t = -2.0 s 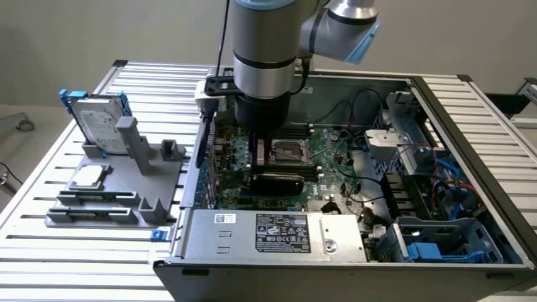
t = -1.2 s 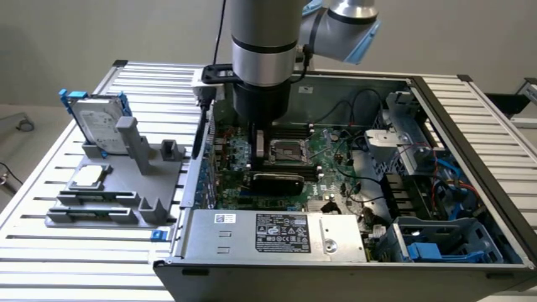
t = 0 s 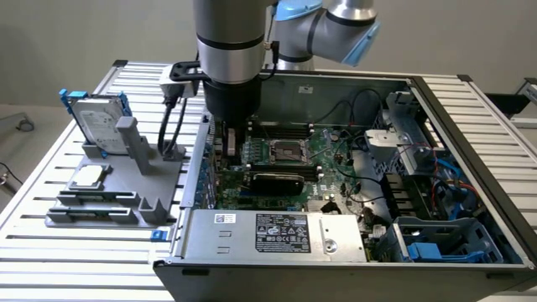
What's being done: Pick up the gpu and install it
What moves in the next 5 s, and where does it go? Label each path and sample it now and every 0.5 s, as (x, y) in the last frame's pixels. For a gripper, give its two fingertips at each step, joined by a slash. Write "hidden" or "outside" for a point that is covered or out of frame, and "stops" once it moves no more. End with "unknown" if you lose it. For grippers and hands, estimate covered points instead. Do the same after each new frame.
gripper: (235, 162)/(235, 163) (232, 162)/(232, 163) (231, 160)/(231, 160) (231, 160)/(231, 160) (229, 162)/(229, 163) (226, 162)/(226, 163) (224, 162)/(224, 163) stops

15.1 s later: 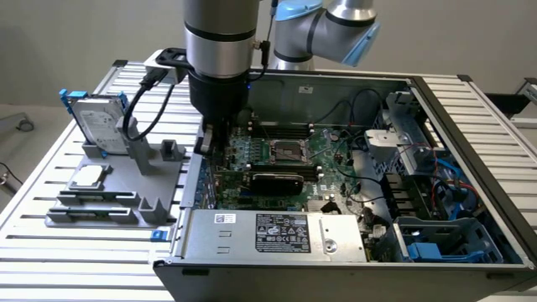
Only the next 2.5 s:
gripper: (219, 162)/(219, 163) (219, 162)/(219, 163) (222, 160)/(222, 161) (230, 159)/(230, 159) (240, 158)/(240, 158) (246, 157)/(246, 157)

